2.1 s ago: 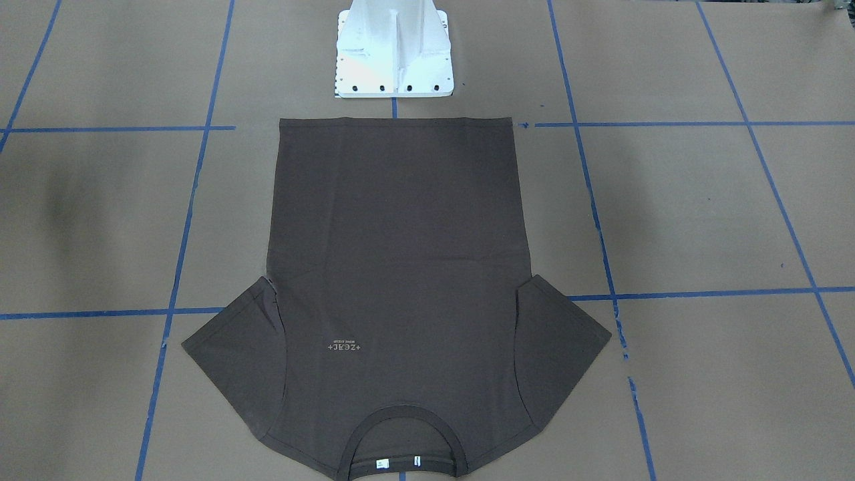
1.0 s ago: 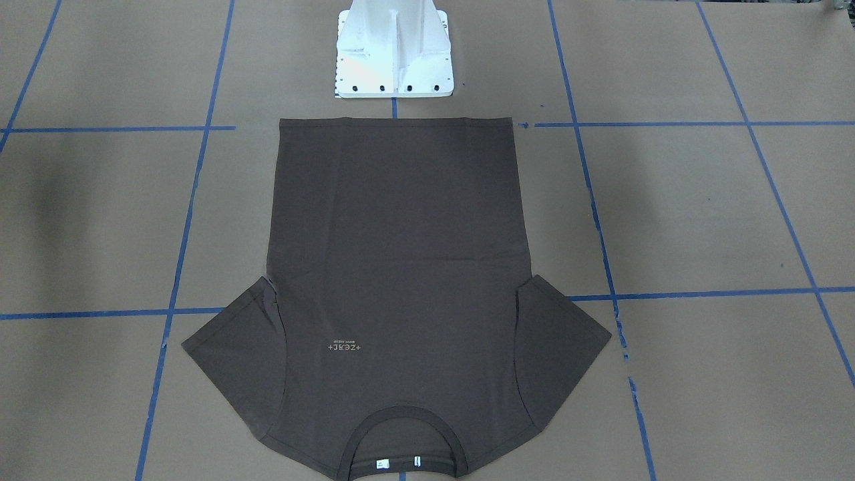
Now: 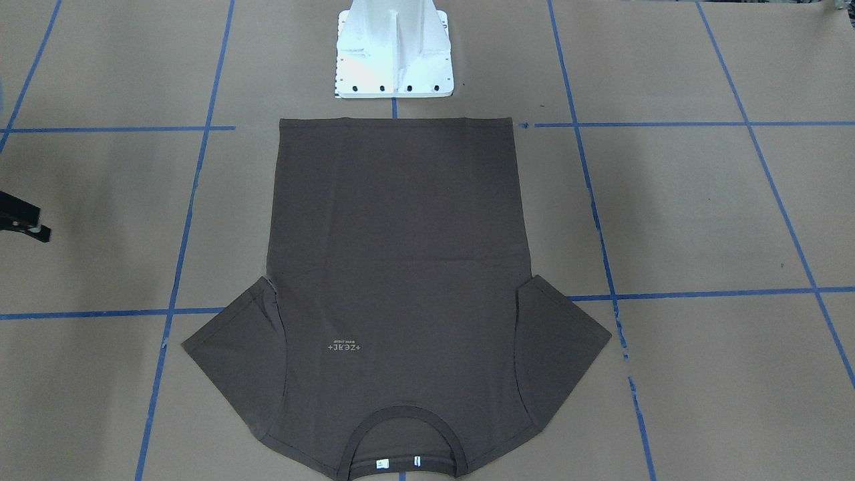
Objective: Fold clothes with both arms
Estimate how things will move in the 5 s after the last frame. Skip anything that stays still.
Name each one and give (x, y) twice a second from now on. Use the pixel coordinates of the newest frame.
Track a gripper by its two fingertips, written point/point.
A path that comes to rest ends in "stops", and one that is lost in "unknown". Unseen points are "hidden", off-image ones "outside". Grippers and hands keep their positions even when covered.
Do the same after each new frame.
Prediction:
robot's left gripper: outside outside/(852, 219) outside/(833, 210) outside/(820, 205) outside/(814, 205) stops
robot's right gripper: (45, 240)/outside (170, 259)/(119, 263) (266, 258)/(219, 255) (250, 286)/(208, 278) (208, 342)/(173, 332) (201, 359)/(170, 349) (198, 361)/(170, 351) (189, 358)/(180, 355) (194, 357)/(194, 357) (235, 358)/(234, 358) (295, 362)/(294, 362)

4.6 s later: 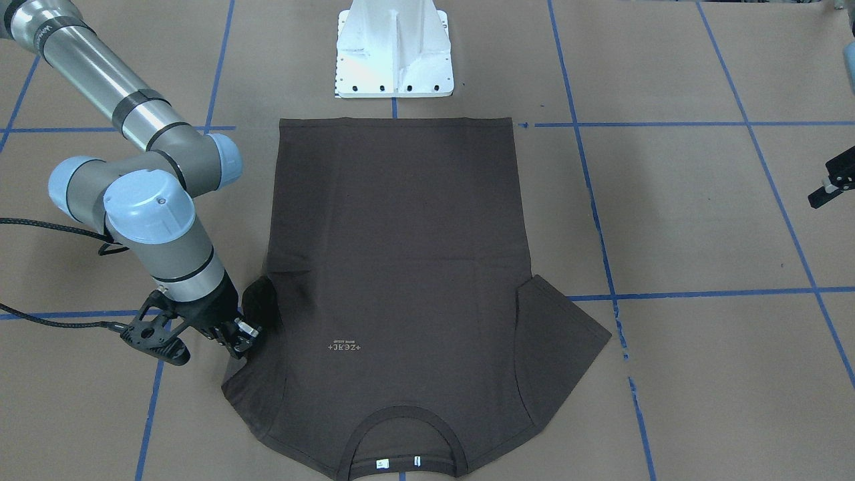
robot's left gripper: outside/(811, 205) outside/(811, 206) (823, 241)/(772, 220) (708, 281)/(659, 270) (634, 325)/(592, 329) (626, 343)/(592, 348) (624, 342)/(594, 347) (616, 338)/(590, 342) (610, 336)/(595, 339) (588, 328)/(587, 328) (530, 312)/(528, 312)
robot's right gripper: (240, 358)/(240, 358) (302, 363)/(301, 363) (363, 364)/(343, 356) (374, 306)/(325, 296) (337, 260)/(290, 256) (331, 255)/(286, 252) (331, 254)/(286, 250) (328, 253)/(283, 249) (328, 252)/(283, 249) (328, 253)/(283, 249) (316, 247)/(272, 243)

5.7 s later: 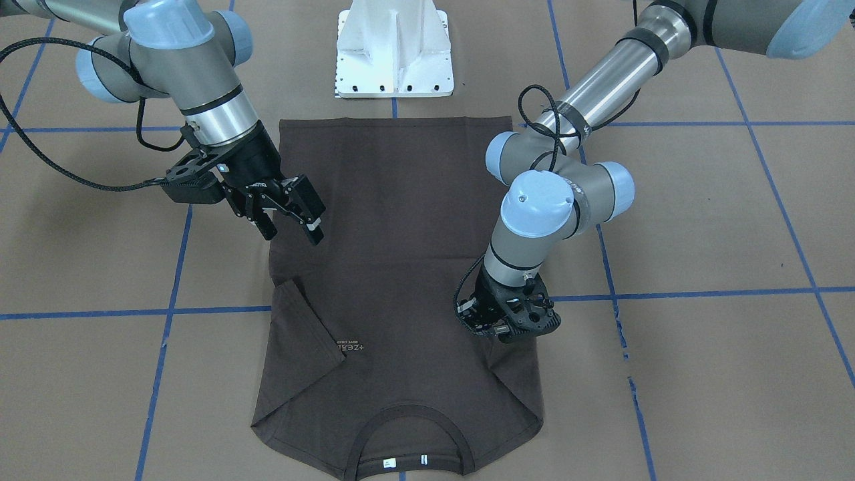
robot's left gripper: (482, 330)/(481, 331) (470, 338)/(460, 339) (468, 251)/(429, 248) (472, 206)/(434, 198) (475, 204)/(438, 196) stops
robot's right gripper: (319, 244)/(275, 241) (325, 243)/(282, 240) (350, 189)/(308, 183) (346, 119)/(310, 110) (314, 125)/(285, 112) (309, 134)/(281, 120) (311, 128)/(283, 115) (311, 128)/(284, 115) (310, 133)/(282, 119) (308, 134)/(281, 120) (304, 138)/(277, 123)

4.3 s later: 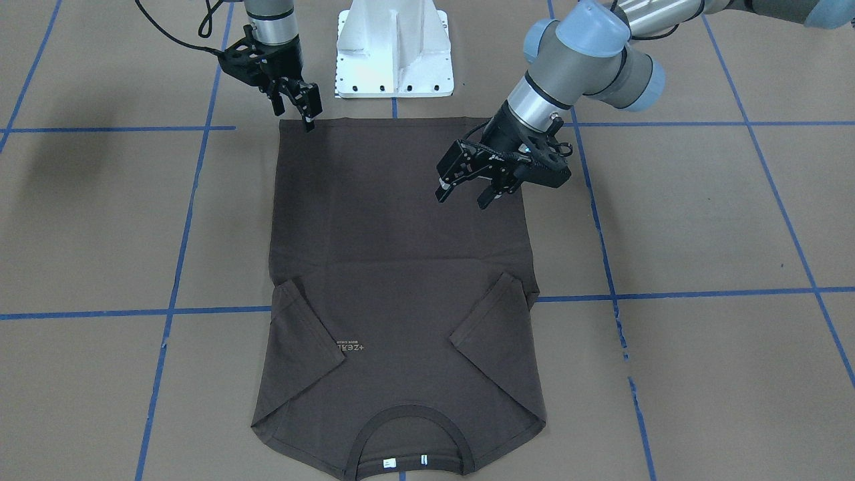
robot's left gripper: (478, 207)/(440, 200) (478, 208)/(440, 201) (480, 209)/(441, 202) (480, 210)/(442, 203) (481, 211)/(443, 205) (481, 212)/(443, 206) (478, 205)/(442, 201) (472, 151)/(441, 154) (493, 124)/(466, 134) (513, 116)/(488, 128) (511, 115)/(494, 124)
robot's right gripper: (309, 134)/(281, 119) (306, 137)/(279, 122) (302, 136)/(276, 121) (301, 135)/(276, 121) (295, 136)/(275, 124) (283, 132)/(280, 131) (286, 127)/(285, 126) stops

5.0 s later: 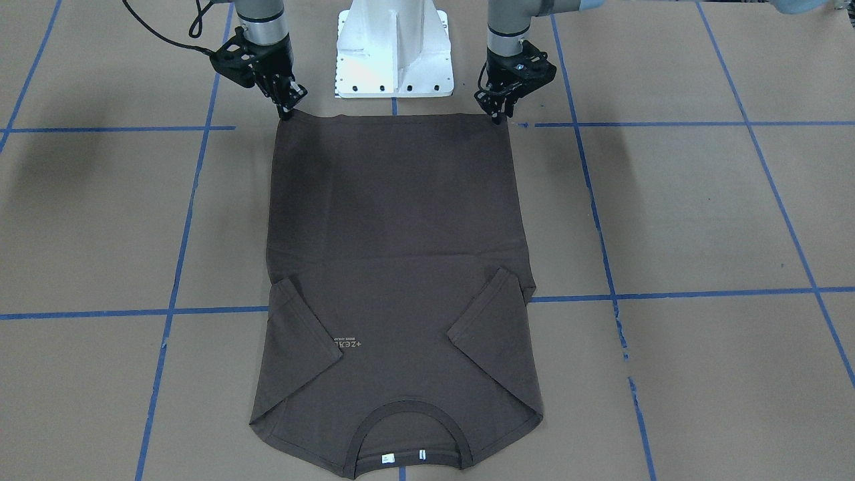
robot's left gripper: (512, 114)/(493, 125) (502, 118)/(501, 118) (512, 112)/(501, 119) (515, 108)/(496, 119) (510, 111)/(499, 118) (501, 110)/(500, 110) (498, 100)/(498, 100) (506, 105)/(492, 112) (510, 108)/(487, 118) (510, 115)/(489, 124) (501, 117)/(491, 121)

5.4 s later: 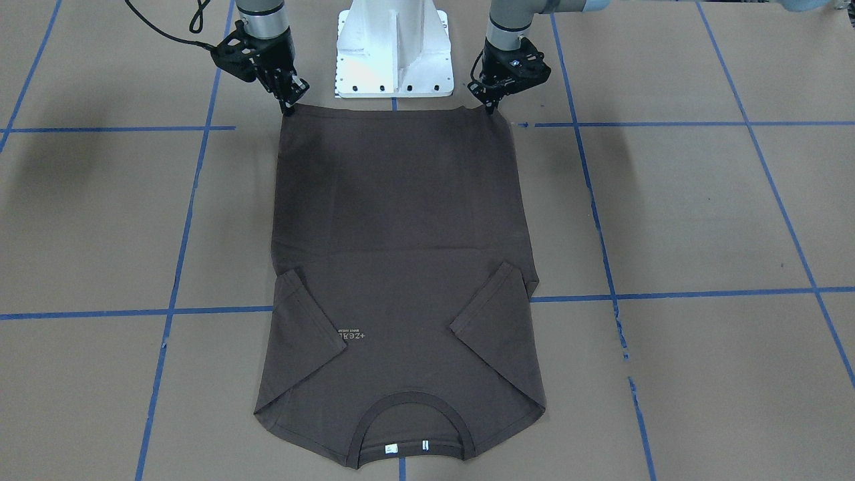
dark brown T-shirt: (401, 287) (397, 258) (396, 274) (395, 295) (394, 311) (393, 318) stops
robot's left gripper: (491, 113)/(490, 113) (479, 84)/(479, 84) (481, 93)/(480, 93) (506, 193)/(504, 194) (522, 289)/(520, 290) (526, 342)/(524, 342) (543, 358)/(515, 364) (541, 334)/(507, 337) (539, 316)/(506, 318) stops
robot's right gripper: (290, 117)/(289, 117) (288, 75)/(287, 74) (282, 80)/(281, 80) (276, 175)/(275, 174) (247, 311)/(246, 310) (247, 372)/(246, 372) (262, 385)/(250, 377) (286, 296)/(259, 281) (288, 256)/(262, 241) (281, 244)/(258, 231) (281, 246)/(260, 234)

